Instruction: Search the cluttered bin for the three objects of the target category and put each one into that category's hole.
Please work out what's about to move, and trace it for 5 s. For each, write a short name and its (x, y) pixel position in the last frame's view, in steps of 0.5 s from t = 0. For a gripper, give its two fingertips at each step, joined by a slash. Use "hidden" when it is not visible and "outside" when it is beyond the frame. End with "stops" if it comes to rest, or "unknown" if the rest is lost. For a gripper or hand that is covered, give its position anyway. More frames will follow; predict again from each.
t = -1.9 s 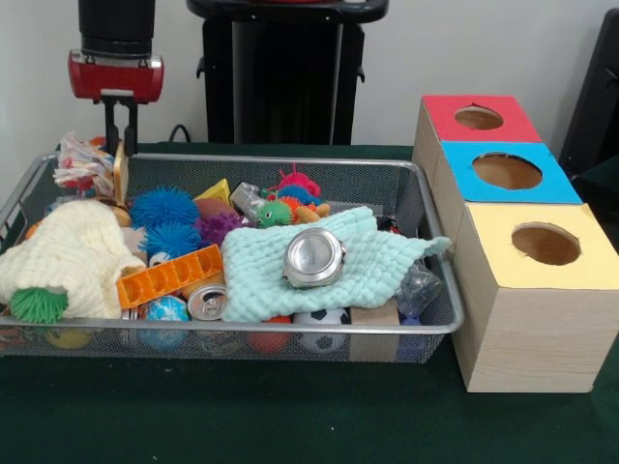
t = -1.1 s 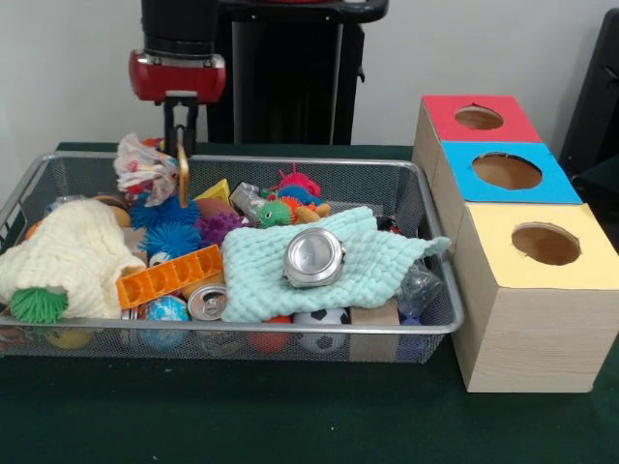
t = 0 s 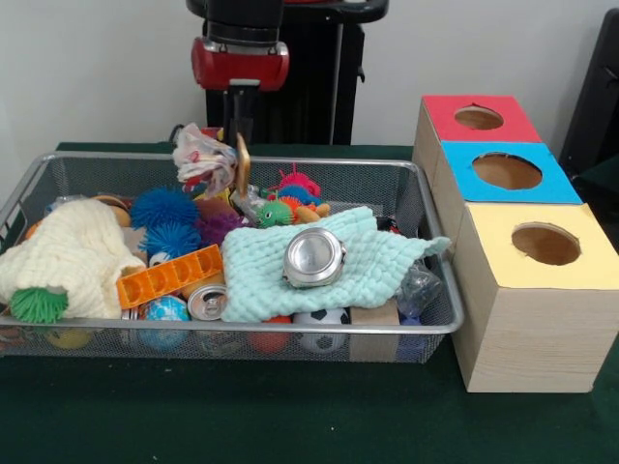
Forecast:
crumpled polka-dot paper: (205, 160) (184, 167) (182, 170) (182, 170) (182, 170) (184, 171) (181, 171) (165, 172) (153, 172) (156, 174) (158, 175)
flat striped wooden piece: (242, 166) (221, 193) (221, 200) stops
gripper: (237, 145)/(235, 145) (215, 153)/(186, 153) (210, 159)/(176, 159) (192, 157)/(159, 157) (200, 160)/(167, 160) (227, 171)/(196, 173) (232, 175)/(202, 178) (205, 170)/(174, 171) (190, 163)/(158, 164) (178, 164)/(178, 164) (190, 168)/(190, 168)

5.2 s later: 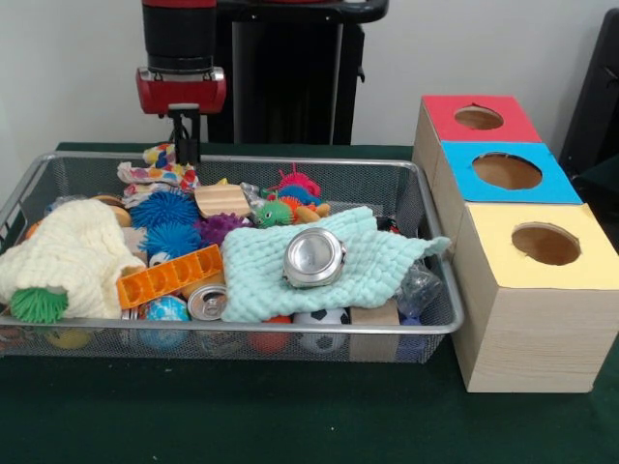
crumpled polka-dot paper: (158, 175) (158, 175) (158, 175) (157, 175) (157, 175) (156, 175) (149, 173) (135, 169) (131, 167) (134, 170) (129, 188)
gripper: (185, 163)/(185, 163) (189, 146)/(155, 147) (207, 146)/(175, 148) (226, 158)/(197, 163) (228, 160)/(199, 165) (227, 160)/(198, 164) (209, 153)/(179, 156) (161, 137)/(130, 137) (155, 136)/(123, 136) (166, 149)/(134, 150) (164, 186)/(134, 189)

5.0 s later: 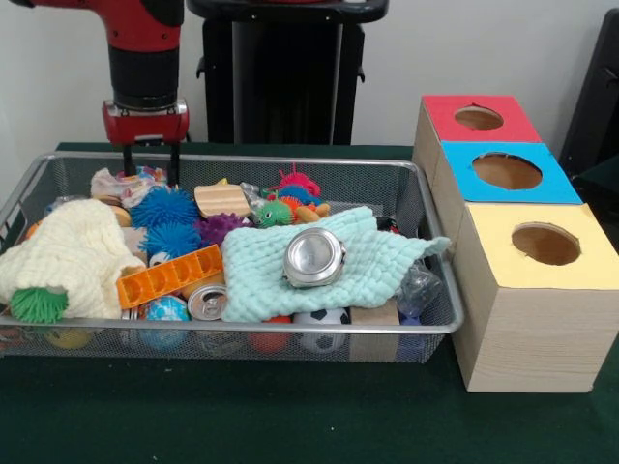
crumpled polka-dot paper: (129, 188) (122, 197) (120, 199) (121, 200) (124, 202) (125, 202) (125, 202) (125, 202) (121, 191) (120, 176) (124, 162)
gripper: (164, 186)/(134, 189) (146, 201)/(132, 203) (135, 205)/(135, 205) (135, 208)/(135, 208) (140, 212)/(140, 212) (141, 213)/(141, 213) (141, 212)/(141, 212) (142, 212)/(142, 212) (136, 193)/(136, 193) (132, 162)/(132, 162) (132, 150)/(132, 150)

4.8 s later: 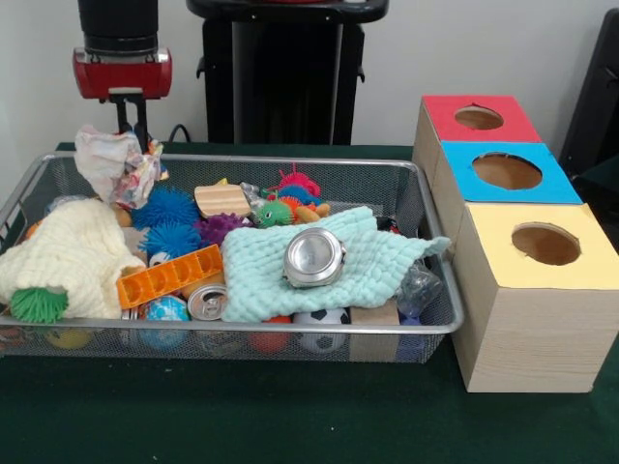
crumpled polka-dot paper: (119, 166) (133, 155) (213, 121) (326, 121) (383, 136) (391, 138) (408, 130) (453, 120) (479, 120) (505, 140) (506, 161)
gripper: (132, 153)/(132, 153) (146, 140)/(146, 140) (214, 104)/(214, 104) (328, 96)/(328, 96) (389, 116)/(389, 116) (387, 117)/(387, 117) (412, 108)/(412, 108) (451, 97)/(451, 97) (481, 98)/(481, 98) (504, 119)/(504, 119) (505, 141)/(505, 141)

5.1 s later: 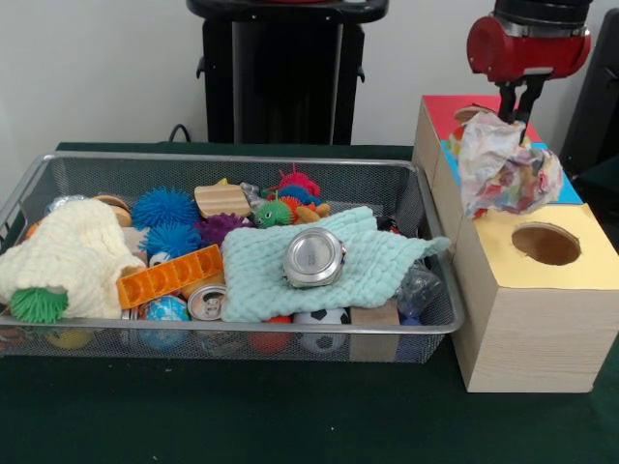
crumpled polka-dot paper: (506, 165) (496, 178) (499, 189) (509, 198) (525, 203) (545, 207) (553, 215) (549, 224) (542, 230) (535, 236) (532, 244)
gripper: (504, 145)/(504, 145) (490, 159)/(490, 159) (496, 171)/(496, 171) (506, 179)/(506, 179) (521, 183)/(521, 183) (544, 187)/(544, 187) (550, 195)/(550, 195) (546, 205)/(546, 205) (539, 214)/(539, 214) (530, 226)/(530, 226) (521, 243)/(521, 243)

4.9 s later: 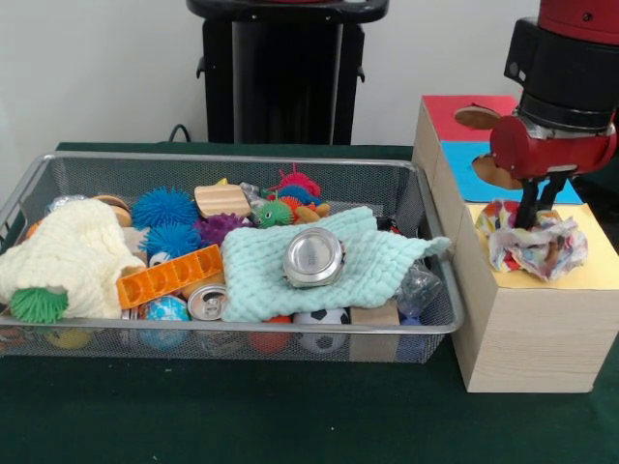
crumpled polka-dot paper: (531, 241) (535, 252) (545, 265) (545, 265) (547, 264) (553, 260) (560, 251) (562, 245) (560, 245) (556, 245) (554, 243)
gripper: (526, 231)/(526, 231) (523, 251)/(523, 251) (534, 265)/(534, 265) (535, 267)/(535, 267) (535, 266)/(535, 266) (539, 262)/(539, 262) (552, 255)/(552, 255) (562, 250)/(562, 250) (558, 248)/(558, 248) (553, 244)/(553, 244) (547, 245)/(547, 245)

